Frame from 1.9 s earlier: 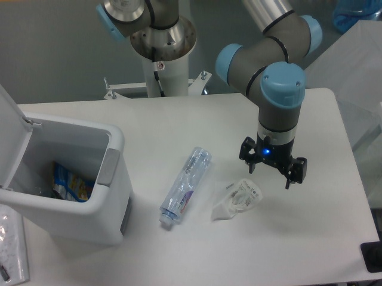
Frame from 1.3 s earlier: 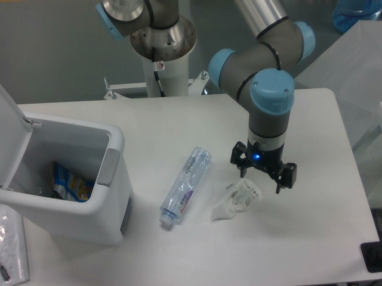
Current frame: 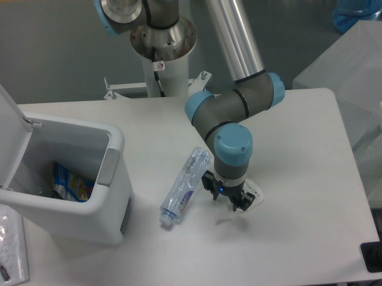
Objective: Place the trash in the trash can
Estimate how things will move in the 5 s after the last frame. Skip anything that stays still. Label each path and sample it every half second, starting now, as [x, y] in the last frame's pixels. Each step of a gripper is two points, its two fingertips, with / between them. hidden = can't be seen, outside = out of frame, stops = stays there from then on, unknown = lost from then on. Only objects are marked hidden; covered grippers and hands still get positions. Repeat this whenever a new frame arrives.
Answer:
crumpled white plastic wrapper: [238, 200] [217, 203] [197, 207] [177, 211] [125, 176] [72, 158] [51, 178] [84, 188] stops
gripper: [226, 204]/[226, 204] [228, 208]/[228, 208] [226, 225]/[226, 225] [175, 208]/[175, 208] [121, 168]/[121, 168] [62, 144]/[62, 144] [76, 158]/[35, 129] [107, 174]/[64, 146] [197, 210]/[155, 191] [227, 235]/[189, 225] [209, 235]/[174, 226]

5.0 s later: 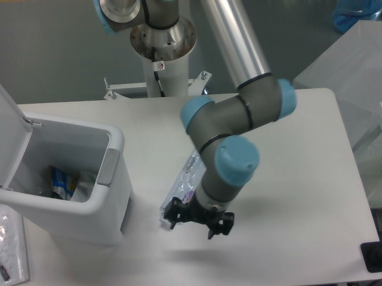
clear plastic water bottle: [186, 187] [186, 187] [186, 187] [187, 187] [195, 191] [199, 206] [173, 200] [119, 172] [99, 174] [78, 175] [61, 175]
gripper: [209, 235]/[174, 226] [190, 228]/[158, 217] [184, 228]/[158, 219] [170, 218]/[169, 218] [182, 234]/[182, 234] [189, 247]/[189, 247] [153, 221]/[153, 221] [87, 174]/[87, 174] outside outside [46, 192]/[11, 152]

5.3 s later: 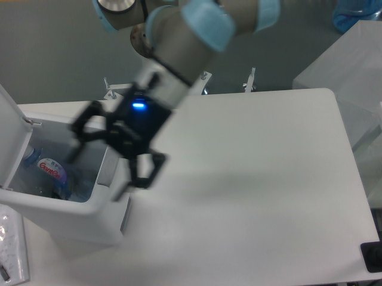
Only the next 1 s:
gripper: [117, 198]/[76, 164] [255, 203]/[208, 185] [313, 185]/[271, 174]

